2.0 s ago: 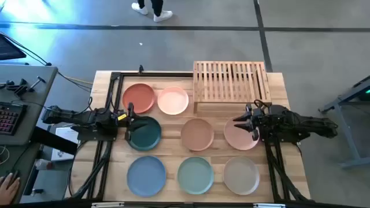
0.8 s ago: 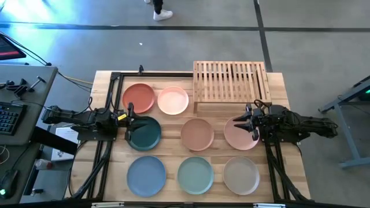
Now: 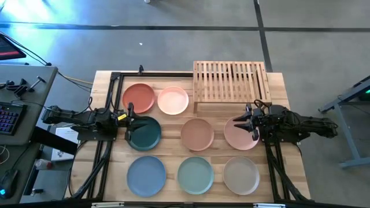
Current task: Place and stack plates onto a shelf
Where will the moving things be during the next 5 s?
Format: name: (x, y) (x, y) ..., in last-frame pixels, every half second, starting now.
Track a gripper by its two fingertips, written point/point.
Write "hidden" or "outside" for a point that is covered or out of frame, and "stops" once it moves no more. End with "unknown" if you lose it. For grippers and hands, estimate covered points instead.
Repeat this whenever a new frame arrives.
robot's left gripper: (148, 120)/(148, 124) (148, 120)/(148, 124) (148, 120)/(148, 124) (148, 120)/(148, 124) (148, 118)/(148, 120) (147, 115)/(147, 116) (146, 112)/(145, 114) (142, 102)/(142, 104) (134, 94)/(133, 95) (128, 84)/(128, 87) (139, 87)/(139, 90)
robot's right gripper: (234, 125)/(233, 122) (234, 125)/(233, 122) (234, 125)/(233, 122) (234, 125)/(233, 122) (234, 125)/(233, 122) (234, 125)/(233, 122) (235, 121)/(234, 118) (238, 112)/(237, 109) (257, 108)/(254, 104) (263, 104)/(261, 99) (244, 106)/(243, 102)

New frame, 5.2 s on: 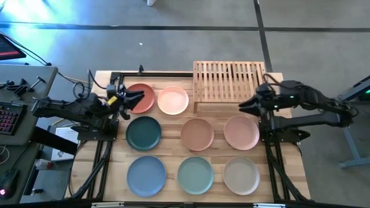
pink plate: (242, 132) (242, 132) (242, 132) (242, 132) (242, 132) (242, 132) (242, 132) (239, 133) (234, 135) (229, 135) (223, 124)
robot's left gripper: (145, 92)/(145, 95) (149, 94)/(151, 97) (153, 97)/(155, 100) stops
robot's right gripper: (238, 111)/(238, 108) (230, 124)/(231, 121) (226, 134)/(228, 132) (225, 142)/(227, 139) (226, 143)/(228, 141) (226, 144)/(229, 141) (227, 141)/(228, 141) (227, 144)/(227, 144) (223, 143)/(223, 143) (216, 144)/(216, 144) (216, 136)/(216, 136)

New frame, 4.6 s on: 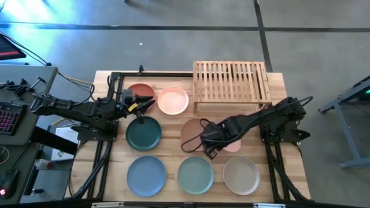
pink plate: (227, 135) (222, 121) (220, 100) (224, 79) (240, 75) (251, 78) (251, 81) stops
robot's left gripper: (154, 97)/(155, 100) (154, 97)/(155, 100) (154, 97)/(155, 100) (153, 97)/(155, 100) (152, 95)/(154, 98) (152, 94)/(154, 97) (152, 94)/(154, 97) (152, 94)/(154, 97) (152, 95)/(154, 98) (148, 93)/(150, 96) (155, 119)/(157, 122)
robot's right gripper: (216, 145)/(216, 145) (218, 132)/(218, 132) (215, 114)/(215, 114) (219, 94)/(219, 94) (242, 88)/(242, 88) (248, 93)/(248, 93) (244, 95)/(244, 95) (243, 96)/(243, 96) (240, 93)/(242, 90) (234, 86)/(237, 83) (233, 88)/(236, 86)

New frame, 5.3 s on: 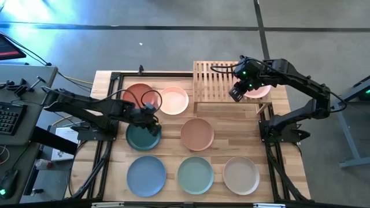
dark teal plate: (143, 133) (143, 133) (143, 133) (143, 133) (143, 133) (144, 132) (149, 134) (162, 125) (175, 116) (185, 105) (192, 103)
robot's left gripper: (157, 124)/(159, 126) (158, 130)/(161, 132) (158, 133)/(161, 134) (159, 134)/(163, 136) (159, 135)/(162, 137) (160, 137)/(161, 138) (163, 143)/(164, 143) (170, 136)/(170, 136) (173, 130)/(173, 131) (175, 120)/(175, 120) (177, 116)/(177, 116)
robot's right gripper: (234, 88)/(236, 85) (234, 88)/(236, 85) (234, 87)/(237, 84) (234, 87)/(237, 84) (235, 87)/(238, 84) (236, 88)/(238, 85) (236, 88)/(238, 85) (236, 88)/(238, 85) (231, 90)/(233, 87) (228, 89)/(231, 86) (221, 99)/(224, 98)

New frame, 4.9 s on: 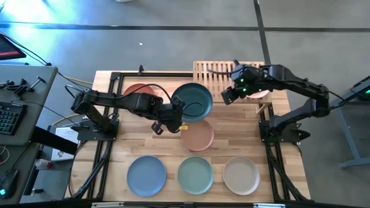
dark teal plate: (192, 102) (190, 107) (190, 106) (190, 107) (190, 108) (194, 109) (207, 103) (222, 92) (241, 79) (251, 76) (254, 76)
robot's left gripper: (177, 116)/(177, 116) (175, 120)/(175, 120) (177, 119)/(177, 119) (176, 119)/(176, 120) (176, 119)/(175, 120) (177, 118)/(174, 122) (176, 118)/(173, 123) (176, 109)/(174, 114) (174, 99)/(173, 104) stops
robot's right gripper: (224, 96)/(227, 95) (212, 107)/(215, 105) (208, 106)/(211, 105) (208, 107)/(209, 107) (209, 107)/(209, 107) (211, 109)/(211, 109) (222, 104)/(222, 104) (241, 85)/(241, 85) (258, 80)/(258, 80) (269, 82)/(269, 82) (271, 85)/(271, 85)

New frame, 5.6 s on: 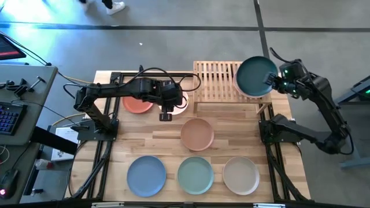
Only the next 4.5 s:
robot's left gripper: (174, 100)/(173, 106) (174, 100)/(173, 106) (174, 100)/(173, 106) (170, 100)/(170, 105) (154, 99)/(156, 103) (148, 104)/(150, 108) (148, 108)/(151, 112) (146, 108)/(149, 111) (145, 109)/(148, 112) (145, 111)/(145, 111)
robot's right gripper: (271, 84)/(271, 84) (270, 83)/(270, 83) (270, 82)/(273, 83) (265, 83)/(269, 84) (248, 78)/(250, 78) (244, 73)/(246, 72) (240, 73)/(242, 72) stops

